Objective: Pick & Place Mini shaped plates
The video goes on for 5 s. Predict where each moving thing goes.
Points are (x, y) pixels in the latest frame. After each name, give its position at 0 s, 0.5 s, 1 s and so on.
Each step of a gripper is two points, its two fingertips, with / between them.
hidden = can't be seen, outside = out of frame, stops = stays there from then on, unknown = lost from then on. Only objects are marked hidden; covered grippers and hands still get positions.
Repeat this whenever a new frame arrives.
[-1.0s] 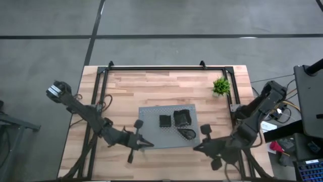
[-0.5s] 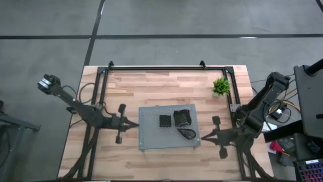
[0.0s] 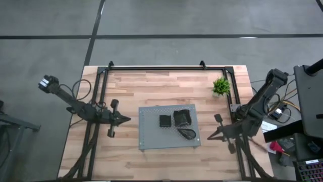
robot's right gripper: (207, 139)/(207, 139) (216, 131)/(216, 131) (217, 131)/(217, 131) (215, 134)/(215, 134) stops

